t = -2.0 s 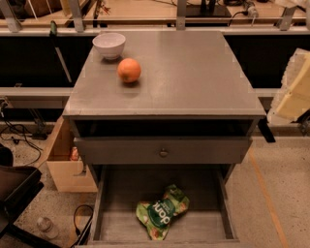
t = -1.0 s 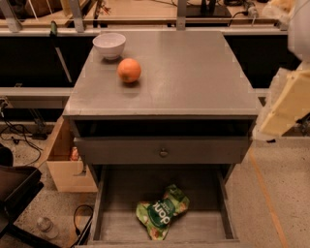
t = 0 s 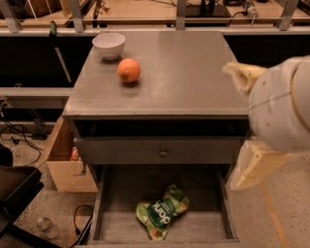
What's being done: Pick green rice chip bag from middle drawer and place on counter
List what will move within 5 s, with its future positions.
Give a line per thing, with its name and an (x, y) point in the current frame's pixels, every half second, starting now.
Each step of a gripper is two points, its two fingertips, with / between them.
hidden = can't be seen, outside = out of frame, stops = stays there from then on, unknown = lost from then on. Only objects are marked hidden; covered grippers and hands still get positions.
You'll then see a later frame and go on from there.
robot gripper with yellow fingers: (224, 69)/(234, 186) (210, 90)/(224, 197) (196, 112)/(214, 208) (181, 136)/(203, 221) (164, 168)/(192, 240) (157, 176)/(187, 241) (156, 175)/(187, 237) (155, 174)/(188, 225) (160, 179)/(193, 223) (156, 182)/(190, 224) (150, 189)/(184, 227)

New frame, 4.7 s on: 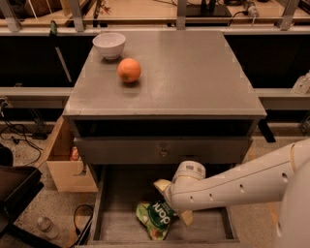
green rice chip bag: (162, 212) (162, 212) (162, 212) (162, 212) (163, 212) (163, 211) (164, 209) (167, 203) (172, 195) (176, 186) (177, 181)
robot gripper with yellow fingers: (155, 184)/(188, 225) (147, 192)/(181, 228) (144, 201)/(173, 230) (149, 205)/(169, 225) (151, 207)/(167, 223) (153, 206)/(167, 221) (153, 204)/(167, 218) (154, 198)/(167, 212) (157, 189)/(170, 204) (160, 181)/(172, 196) (160, 177)/(173, 192)

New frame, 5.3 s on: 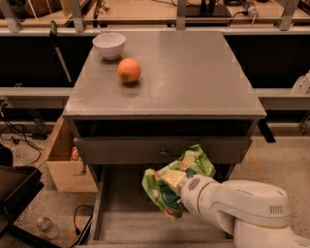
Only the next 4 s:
green rice chip bag: (178, 181) (181, 166) (188, 139) (189, 99) (192, 76) (196, 61) (205, 38) (203, 48) (194, 74)
robot gripper with yellow fingers: (161, 177)/(174, 192) (165, 160)/(178, 177) (171, 133)/(184, 151) (174, 91)/(186, 111) (177, 68)/(190, 87) (182, 53)/(193, 71) (192, 31)/(203, 49) (191, 25)/(207, 55) (189, 5)/(217, 72)

